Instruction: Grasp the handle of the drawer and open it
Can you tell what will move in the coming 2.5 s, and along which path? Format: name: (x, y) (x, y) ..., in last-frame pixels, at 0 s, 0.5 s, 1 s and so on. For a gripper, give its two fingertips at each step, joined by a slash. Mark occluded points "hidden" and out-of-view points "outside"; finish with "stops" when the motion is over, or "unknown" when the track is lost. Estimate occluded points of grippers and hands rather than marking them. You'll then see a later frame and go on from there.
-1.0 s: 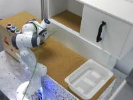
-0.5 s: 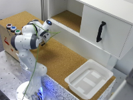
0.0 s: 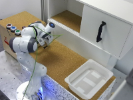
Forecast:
wooden drawer with black handle: (31, 37) (34, 40) (37, 42) (39, 44) stops
gripper: (44, 41)/(43, 39) (47, 42)/(46, 41) (50, 45)/(49, 43) (53, 46)/(52, 44) (53, 41)/(48, 37) (48, 32)/(42, 29)

